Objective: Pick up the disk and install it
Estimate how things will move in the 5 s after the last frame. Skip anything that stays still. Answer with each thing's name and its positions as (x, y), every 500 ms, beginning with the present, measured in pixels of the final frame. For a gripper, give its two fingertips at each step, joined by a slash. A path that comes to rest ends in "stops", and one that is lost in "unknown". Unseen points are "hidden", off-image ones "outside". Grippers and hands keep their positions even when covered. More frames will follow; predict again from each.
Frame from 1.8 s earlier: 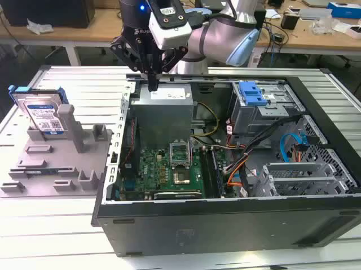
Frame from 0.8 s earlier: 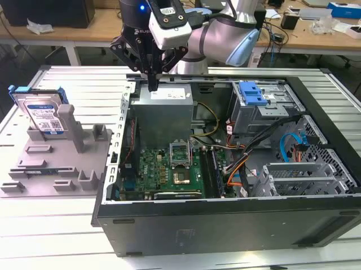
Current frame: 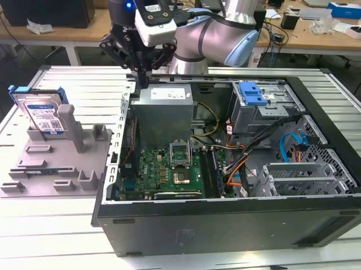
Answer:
gripper: (142, 89)/(142, 89) (132, 85)/(131, 85) (118, 84)/(118, 84) (102, 84)/(102, 84) (92, 84)/(92, 84) (82, 81)/(81, 81) (71, 78)/(71, 78) (63, 75)/(62, 75) (56, 73)/(56, 73) (50, 71)/(50, 71) (45, 70)/(45, 70)

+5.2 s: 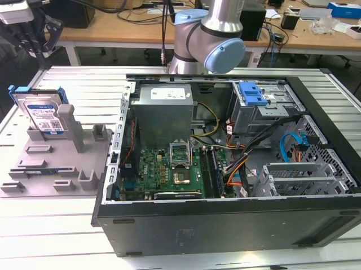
gripper: (45, 70)/(45, 70) (45, 70)/(45, 70) (45, 70)/(45, 70) (45, 70)/(44, 70) (44, 71)/(44, 71) (44, 71)/(43, 71) (48, 70)/(38, 72) (52, 68)/(32, 73) stops

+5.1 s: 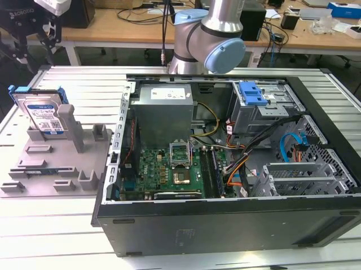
gripper: (49, 68)/(32, 75) (48, 68)/(32, 76) (47, 68)/(32, 76) (46, 68)/(33, 77) (45, 68)/(33, 77) (44, 68)/(34, 78) (44, 69)/(33, 78) (45, 69)/(35, 79) (47, 70)/(39, 80) (47, 70)/(39, 80) (41, 69)/(33, 79)

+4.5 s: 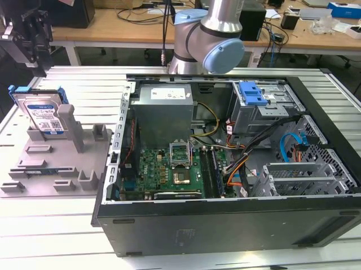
gripper: (47, 70)/(39, 80) (41, 69)/(33, 79) (38, 68)/(31, 78) (34, 69)/(27, 78) (30, 70)/(23, 79) (28, 70)/(21, 80) (26, 71)/(19, 81) (25, 73)/(17, 83) (24, 75)/(16, 85) (24, 78)/(17, 88) (24, 79)/(17, 89)

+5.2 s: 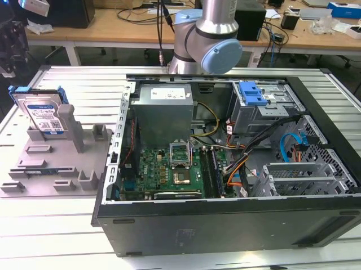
gripper: (24, 79)/(17, 89) (25, 79)/(17, 89) (25, 79)/(17, 89) (24, 80)/(17, 90) (25, 82)/(18, 92) (25, 83)/(18, 93) (25, 84)/(18, 94) (25, 86)/(18, 96) (26, 87)/(19, 97) stops

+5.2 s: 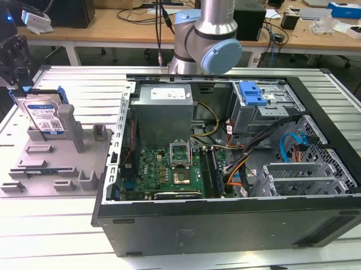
gripper: (27, 90)/(20, 100) (27, 91)/(21, 101) (28, 92)/(21, 103) (29, 94)/(22, 104) (29, 94)/(22, 104) (30, 94)/(23, 105) (30, 95)/(23, 105) stops

